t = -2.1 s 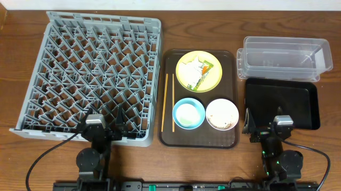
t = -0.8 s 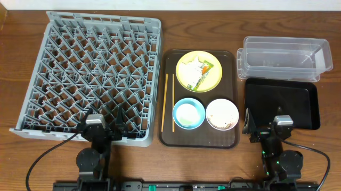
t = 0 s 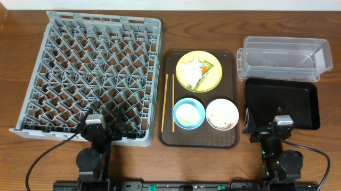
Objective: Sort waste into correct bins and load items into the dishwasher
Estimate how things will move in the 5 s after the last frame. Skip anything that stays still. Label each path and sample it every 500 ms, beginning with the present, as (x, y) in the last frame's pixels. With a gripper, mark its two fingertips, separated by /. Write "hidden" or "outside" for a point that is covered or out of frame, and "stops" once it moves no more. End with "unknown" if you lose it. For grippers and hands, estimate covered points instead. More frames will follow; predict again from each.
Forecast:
crumpled white napkin: (191, 72) (191, 72) (191, 72) (191, 72) (191, 72) (191, 72) (191, 72) (215, 45) (248, 38) (276, 46) (270, 60)
green snack wrapper: (201, 75) (201, 75) (201, 75) (201, 75) (201, 75) (201, 75) (201, 75) (226, 59) (254, 55) (276, 59) (266, 63)
robot's left gripper: (92, 109)/(120, 108) (93, 113)/(120, 112) (91, 116)/(119, 114) (95, 115)/(123, 113) stops
robot's right gripper: (248, 109)/(277, 108) (248, 109)/(277, 109) (249, 105)/(278, 106) (241, 91)/(267, 91) (215, 69)/(235, 65) (192, 62)/(210, 59) (190, 76)/(198, 76) (210, 61)/(210, 61) (275, 49)/(275, 49) (273, 48)/(282, 60) (256, 56)/(275, 64)

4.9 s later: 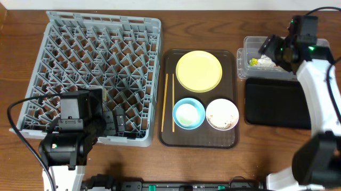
pale pink bowl: (222, 114) (222, 114) (222, 114) (222, 114) (223, 115) (233, 107) (249, 92) (259, 98) (260, 98) (275, 97) (289, 95)
rice and food scraps: (222, 116) (222, 116) hidden hidden hidden hidden (249, 94) (259, 102) (264, 107) (271, 108) (277, 108)
robot's right gripper: (263, 48)/(280, 59) (223, 99)/(238, 96) (205, 128)/(217, 122) (211, 129)/(216, 127) (212, 125)/(214, 125) (213, 116)/(213, 116) (238, 89)/(238, 89) (255, 90)/(255, 90) (261, 90)/(261, 90) (277, 88)/(277, 88) (301, 88)/(301, 88)

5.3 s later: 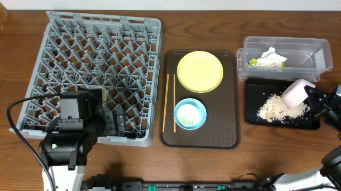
pale pink bowl: (298, 94) (266, 88) (220, 67) (208, 64) (205, 68) stops
white cup: (188, 115) (188, 115) (188, 115) (188, 115) (188, 115) (188, 115) (189, 113) (194, 99) (200, 86) (186, 88) (183, 91)
robot's left gripper: (96, 115)/(124, 113) (96, 115)/(124, 113) (96, 115)/(124, 113) (96, 115)/(124, 113) (96, 115)/(124, 113) (96, 115)/(124, 113) (96, 115)/(124, 113) (96, 115)/(124, 113) (108, 102)/(134, 100) (152, 77)/(162, 76) (184, 86)/(187, 88)
robot's right gripper: (306, 87)/(306, 87) (271, 78)/(271, 78) (216, 68)/(216, 68) (196, 75)/(196, 75) (196, 80)/(196, 80) (186, 88)/(206, 76) (197, 101)/(206, 97) (196, 112)/(197, 112) (210, 82)/(210, 82) (191, 83)/(191, 83) (188, 85)/(188, 85)

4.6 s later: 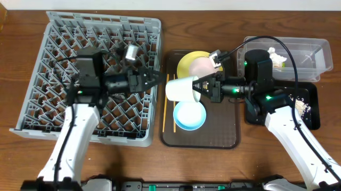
white cup: (183, 90) (183, 91) (186, 89) (190, 85) (188, 85) (187, 86) (188, 85) hidden hidden (101, 107) (107, 109)
robot's left gripper: (158, 77)/(165, 76) (187, 88)/(190, 90) (190, 90)/(192, 92) (189, 89)/(192, 91) (189, 86)/(193, 88) (189, 86)/(192, 87) (189, 83)/(192, 88) (162, 75)/(173, 76) (95, 101)/(113, 95) (90, 112)/(108, 105) (90, 113)/(112, 105)
robot's right gripper: (190, 84)/(190, 84) (188, 85)/(188, 85) (193, 82)/(193, 82) (198, 78)/(198, 78) (193, 81)/(193, 81) (192, 81)/(192, 81) (191, 85)/(194, 82) (207, 85)/(212, 84) (227, 97)/(231, 97) (234, 95)/(239, 94) (231, 96)/(243, 95)

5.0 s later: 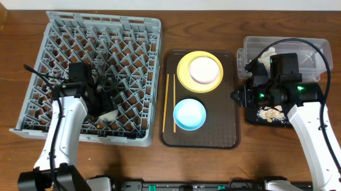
light blue bowl: (190, 114) (190, 114) (190, 114) (188, 113) (173, 97) (155, 77) (126, 64) (113, 68) (109, 72) (109, 79) (110, 82)
robot's left gripper: (90, 113)/(112, 105) (105, 99)/(130, 94) (172, 101)/(194, 112) (190, 123)/(201, 130) (201, 118)/(202, 118) (166, 77)/(167, 77) (128, 59)/(129, 59) (114, 60)/(114, 60) (103, 63)/(103, 62) (103, 74)/(102, 67) (84, 68)/(91, 60)
robot's right gripper: (231, 96)/(243, 95) (236, 94)/(257, 93) (253, 95)/(281, 101) stops

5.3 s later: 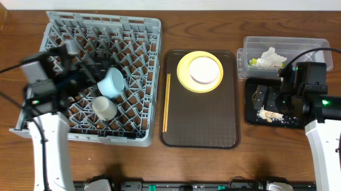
pale pink bowl: (204, 70) (204, 70) (204, 70) (204, 70) (204, 70) hidden hidden (184, 60) (148, 42) (135, 46) (132, 48)
robot's left gripper: (102, 65)/(114, 60) (144, 53)/(169, 57) (185, 59)/(205, 73) (203, 74)/(217, 87) (203, 78)/(212, 86) (202, 80)/(206, 84) (204, 82)/(204, 83) (194, 60)/(195, 61) (148, 38)/(148, 38) (131, 41)/(132, 41) (128, 41)/(128, 40)

